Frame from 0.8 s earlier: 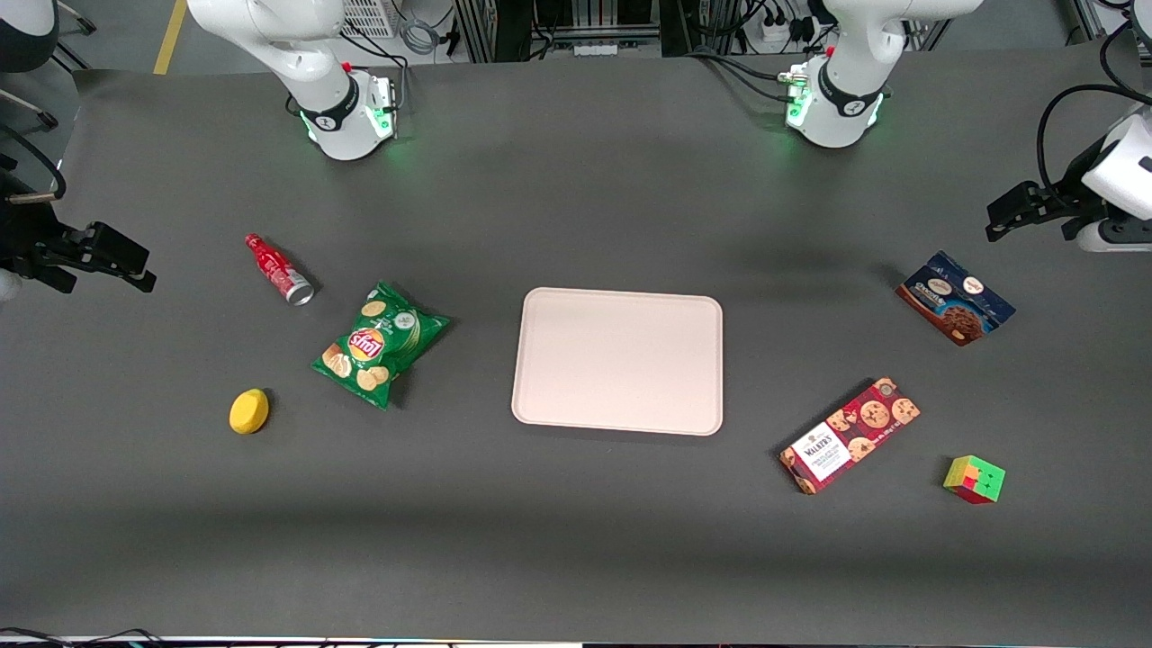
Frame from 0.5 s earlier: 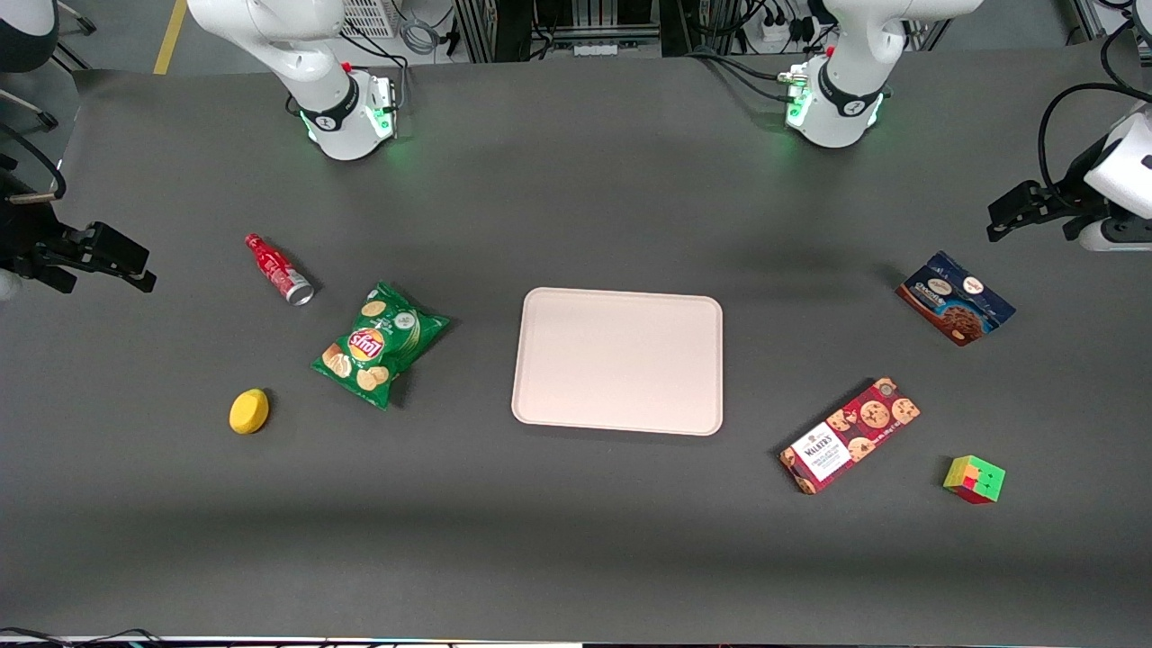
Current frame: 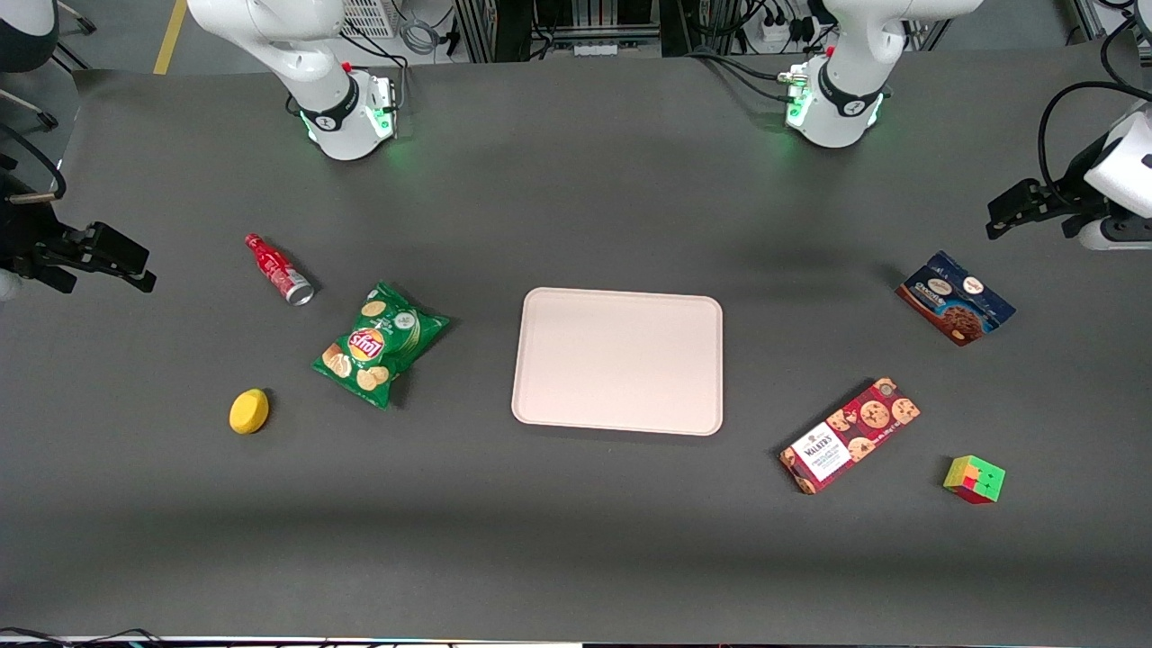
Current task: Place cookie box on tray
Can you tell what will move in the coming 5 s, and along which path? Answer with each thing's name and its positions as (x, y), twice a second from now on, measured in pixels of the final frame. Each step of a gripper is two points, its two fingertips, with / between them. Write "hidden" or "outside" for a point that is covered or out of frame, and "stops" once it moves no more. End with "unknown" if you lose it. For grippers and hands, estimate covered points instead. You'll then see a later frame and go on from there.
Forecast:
dark blue cookie box: (956, 299) (956, 299) (956, 299) (956, 299) (956, 299) (956, 301) (855, 297) (751, 301) (704, 337) (702, 352) (704, 356)
right gripper: (988, 225)/(992, 238) (1030, 238)/(1035, 250) (1011, 282)/(1017, 295) (965, 308)/(973, 322) (947, 298)/(961, 314) (954, 295)/(966, 313) (851, 294)/(866, 308) (744, 301)/(762, 310) (691, 339)/(716, 343) (687, 352)/(716, 356) (720, 339)/(750, 343)

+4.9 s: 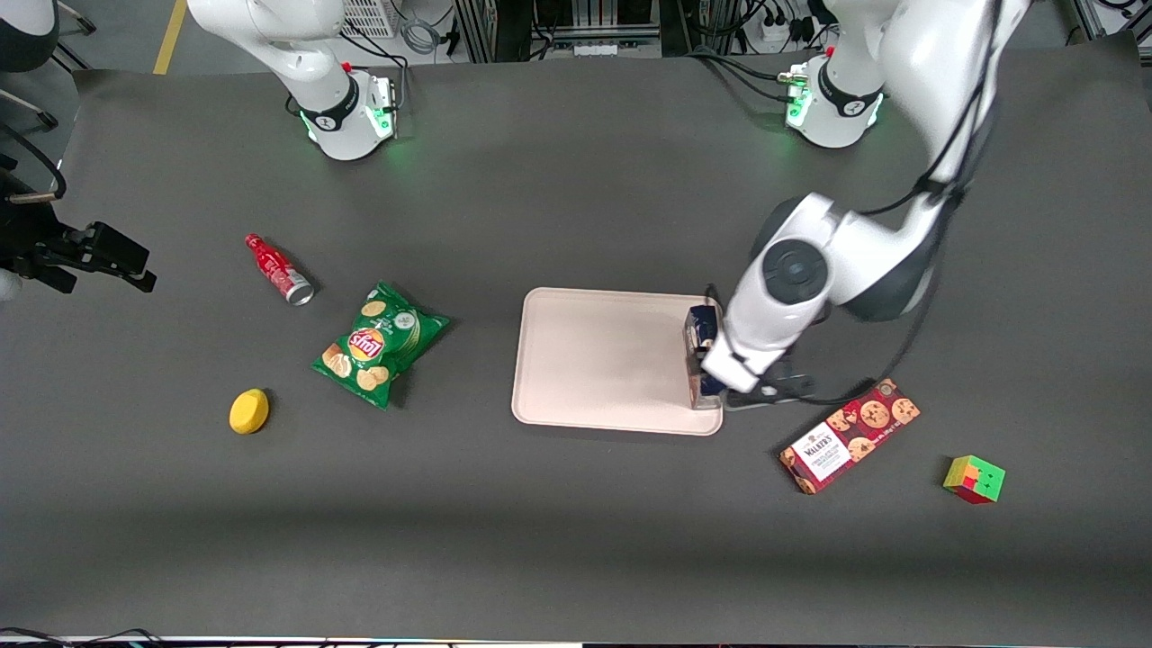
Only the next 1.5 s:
right gripper: (695, 356)/(727, 360) (935, 192)/(945, 204) (955, 176)/(959, 191) (947, 179)/(950, 193)

